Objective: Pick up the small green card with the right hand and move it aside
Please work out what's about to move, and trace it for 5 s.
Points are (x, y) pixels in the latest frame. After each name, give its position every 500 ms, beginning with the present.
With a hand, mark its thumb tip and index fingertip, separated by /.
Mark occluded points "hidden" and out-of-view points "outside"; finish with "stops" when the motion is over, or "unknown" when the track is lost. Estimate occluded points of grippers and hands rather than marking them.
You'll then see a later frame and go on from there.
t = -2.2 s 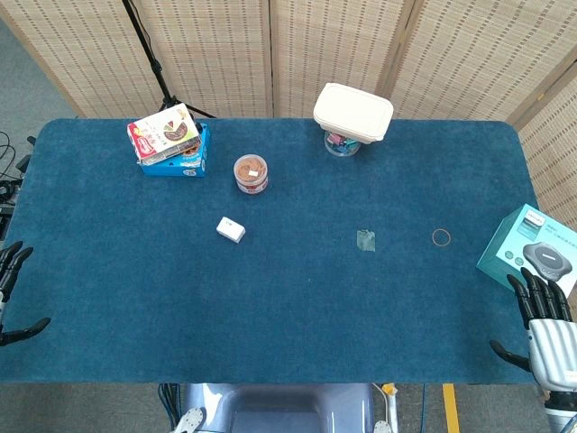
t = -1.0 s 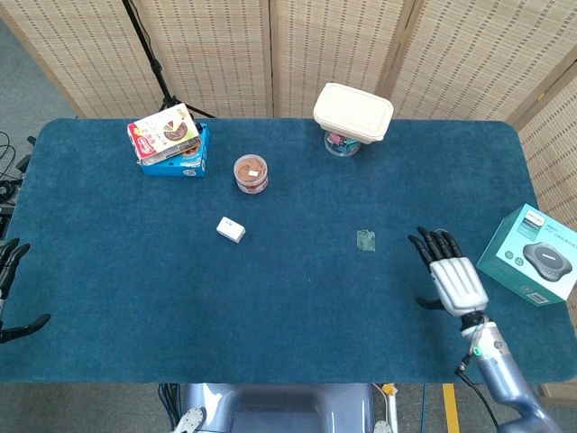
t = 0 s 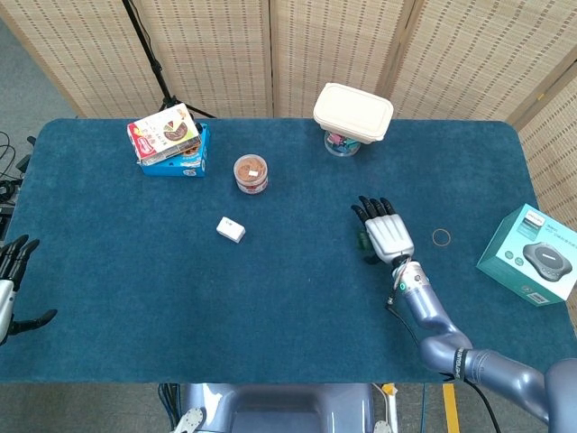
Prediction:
right robot hand: (365, 259)/(352, 207) (360, 256)/(345, 205) (359, 253)/(344, 201) (359, 252)/(345, 203) (363, 249)/(349, 200) (365, 245)/(351, 198) (364, 244)/(354, 211) (363, 246)/(355, 222) (363, 245)/(356, 225) (362, 244)/(356, 227) (361, 242)/(356, 230)

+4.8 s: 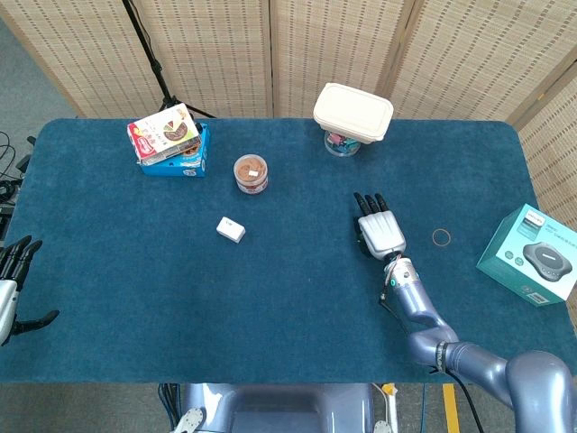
small green card: (366, 240) (366, 240) (366, 240) (366, 240) (366, 240) (366, 237) (369, 226) (384, 199) (381, 207) (403, 247) (422, 264)
left robot hand: (59, 311)/(42, 241) (59, 311)/(42, 241) (58, 311)/(41, 241) (58, 310)/(41, 241) (58, 310)/(41, 241) (58, 310)/(41, 241) (58, 310)/(41, 241) (58, 311)/(41, 241) (61, 316)/(48, 245) (55, 321)/(41, 249) (47, 323)/(30, 252)
right robot hand: (362, 243)/(356, 228) (360, 241)/(355, 232) (359, 240)/(356, 236) (359, 240)/(357, 237) (360, 239)/(358, 237) (363, 237)/(361, 234) (371, 224)/(369, 219) (389, 201)/(388, 196) (388, 210)/(388, 204) (406, 243)/(407, 183) (426, 263)/(432, 198)

